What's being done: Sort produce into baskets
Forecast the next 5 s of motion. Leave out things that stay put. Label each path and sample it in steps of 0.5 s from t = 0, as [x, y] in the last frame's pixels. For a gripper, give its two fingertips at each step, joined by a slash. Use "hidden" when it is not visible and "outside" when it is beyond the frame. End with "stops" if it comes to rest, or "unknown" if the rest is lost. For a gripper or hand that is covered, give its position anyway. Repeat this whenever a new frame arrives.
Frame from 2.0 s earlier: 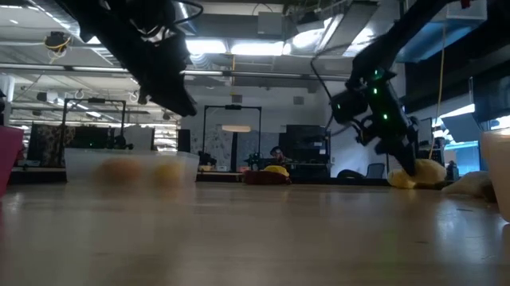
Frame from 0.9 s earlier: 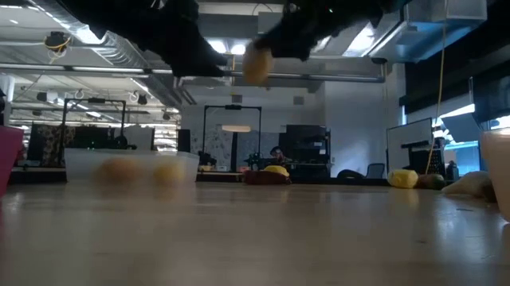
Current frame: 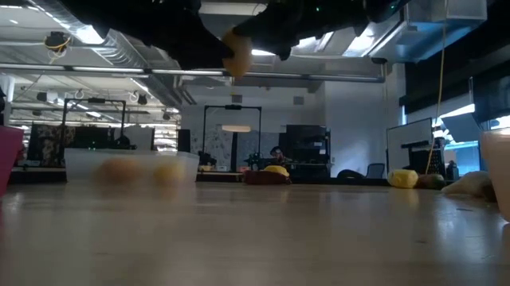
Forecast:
yellow mango: [237, 52] [237, 47] [236, 47] [234, 47] [206, 68] [162, 103] [147, 145] [141, 168] stops
robot's left gripper: [231, 63]/[232, 54] [234, 53]/[235, 43] [234, 55]/[235, 45] [234, 54]/[235, 46] [205, 67]/[209, 62] [151, 105]/[161, 105] [138, 145]/[150, 146] [135, 156]/[149, 158] [145, 128]/[160, 128] [182, 104]/[191, 100] [192, 113]/[198, 111]
robot's right gripper: [237, 33]/[238, 44] [235, 25]/[236, 36] [234, 25]/[235, 36] [235, 25]/[238, 40] [276, 57]/[279, 70] [284, 117]/[290, 120] [280, 130]/[287, 132] [280, 130]/[287, 131] [278, 128]/[285, 130] [287, 128]/[294, 128] [353, 131]/[360, 124]

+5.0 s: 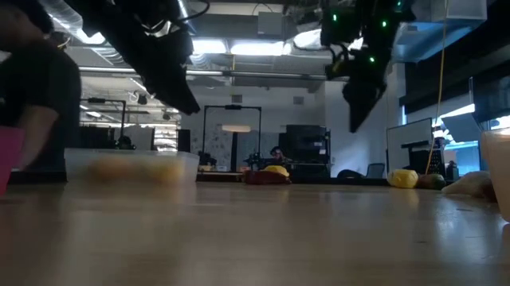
yellow fruit piece: [402, 179] [402, 179] [402, 179] [402, 179] [402, 179] [399, 179] [381, 179] [359, 180] [361, 179] [364, 179] [367, 179]
robot's right gripper: [353, 131]/[360, 124] [376, 139]/[389, 132] [388, 162]/[405, 157] [388, 167]/[406, 162] [397, 176]/[413, 171] [393, 178]/[407, 175] [378, 178]/[389, 176] [364, 178]/[365, 174] [354, 156]/[362, 154] [347, 168]/[362, 166] [353, 182]/[367, 176]

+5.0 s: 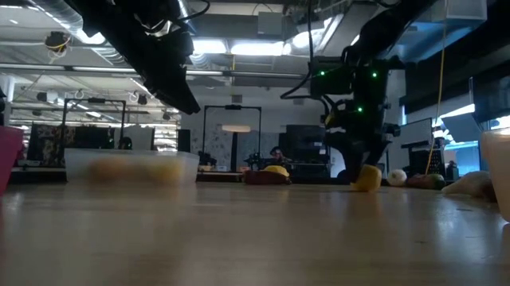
yellow fruit piece: [367, 179] [369, 179] [341, 143] [295, 75] [265, 32] [261, 27] [249, 34] [214, 62] [166, 98] [142, 117] [135, 136]
robot's left gripper: [193, 112]/[198, 111] [192, 113]/[198, 111] [206, 102]/[211, 95] [230, 71]/[232, 55] [261, 47]/[260, 25] [264, 30]/[263, 11] [262, 35]/[261, 21] [204, 79]/[209, 75] [156, 111]/[165, 112] [137, 119]/[146, 122] [129, 140]/[138, 144]
robot's right gripper: [353, 182]/[367, 176] [360, 180]/[366, 176] [332, 141]/[338, 141] [276, 68]/[280, 72] [258, 9]/[259, 17] [253, 6]/[253, 15] [256, 3]/[256, 20] [284, 51]/[290, 56] [289, 63]/[295, 65] stops

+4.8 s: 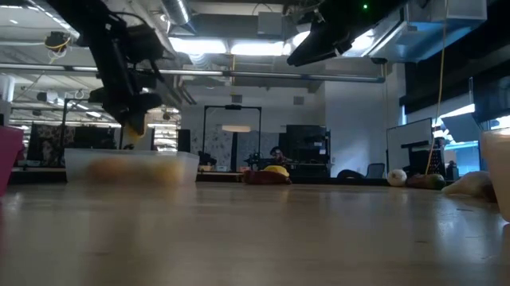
yellow fruit piece: [135, 129] [135, 148] [134, 168] stops
dark red sweet potato: [266, 178] [266, 178] [266, 178] [266, 178] [266, 178] [266, 178] [266, 178] [266, 178] [268, 171] [269, 161] [286, 115]
robot's left gripper: [132, 130]/[141, 133] [131, 148]/[139, 153] [127, 140]/[140, 148] [160, 108]/[171, 106] [188, 106]/[194, 100] [221, 115]/[230, 112] [243, 141]/[255, 143] [248, 169]/[259, 171] [252, 178]/[258, 179] [257, 162]/[260, 162] [270, 124]/[272, 123]
robot's right gripper: [289, 63]/[295, 65] [289, 63]/[295, 65] [289, 63]/[295, 65] [288, 62]/[294, 64] [288, 61]/[294, 64] [289, 63]/[295, 66] [298, 75]/[303, 76] [308, 86]/[312, 87] [309, 87]/[314, 88] [321, 90]/[324, 92] [348, 62]/[346, 69]

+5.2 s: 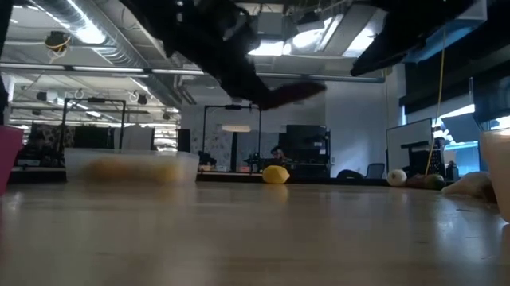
dark red sweet potato: [292, 95] [309, 48] [311, 29] [311, 31] [317, 30] [343, 31] hidden hidden hidden hidden hidden
robot's left gripper: [273, 103]/[274, 101] [291, 63]/[291, 57] [299, 43]/[299, 34] [299, 43]/[299, 34] [281, 51]/[280, 32] [251, 61]/[246, 43] [251, 61]/[246, 43] [252, 60]/[247, 43] [254, 58]/[249, 40] stops
robot's right gripper: [354, 67]/[352, 74] [339, 39]/[335, 56] [321, 4]/[317, 24] [320, 13]/[319, 18] [326, 9]/[325, 15] outside/[359, 4] outside outside outside outside outside

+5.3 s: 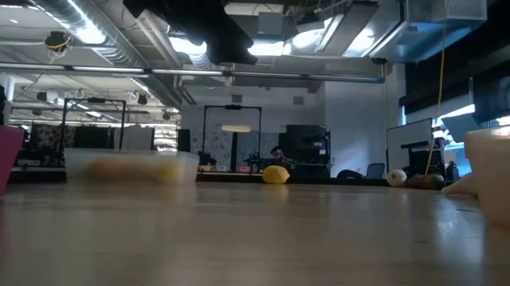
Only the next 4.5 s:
dark red sweet potato: hidden hidden hidden hidden [486, 188] [464, 162] [443, 137] [479, 88] hidden hidden
robot's left gripper: [255, 60]/[250, 45] [254, 78]/[248, 67] [254, 78]/[247, 68] [253, 79]/[247, 69] [253, 79]/[247, 69] [253, 80]/[246, 70] [252, 81]/[246, 72] stops
robot's right gripper: outside outside/[501, 115] outside/[506, 155] outside/[489, 182] [494, 196]/[489, 192] [464, 181]/[461, 179] [431, 132]/[429, 132] [466, 79]/[461, 82] outside outside

